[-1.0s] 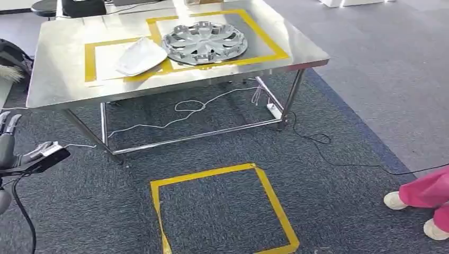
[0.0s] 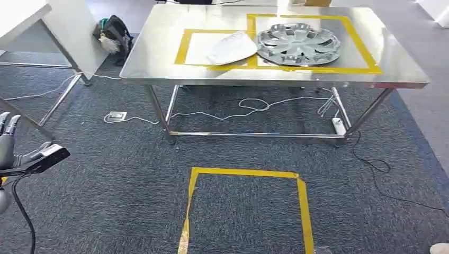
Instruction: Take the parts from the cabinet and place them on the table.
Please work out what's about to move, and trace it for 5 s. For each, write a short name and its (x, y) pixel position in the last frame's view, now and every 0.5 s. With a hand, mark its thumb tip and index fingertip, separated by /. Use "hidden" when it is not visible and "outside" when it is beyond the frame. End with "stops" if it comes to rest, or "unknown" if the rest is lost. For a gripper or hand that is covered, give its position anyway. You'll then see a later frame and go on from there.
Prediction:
left five-fingered robot hand: (51, 143)/(18, 116) (51, 143)/(19, 115) (51, 142)/(19, 114) (56, 140)/(25, 112) (58, 141)/(27, 114) (55, 144)/(24, 117) (47, 148)/(15, 122) (43, 150)/(11, 125) (42, 152)/(9, 126) (40, 154)/(7, 128) (38, 154)/(5, 128)

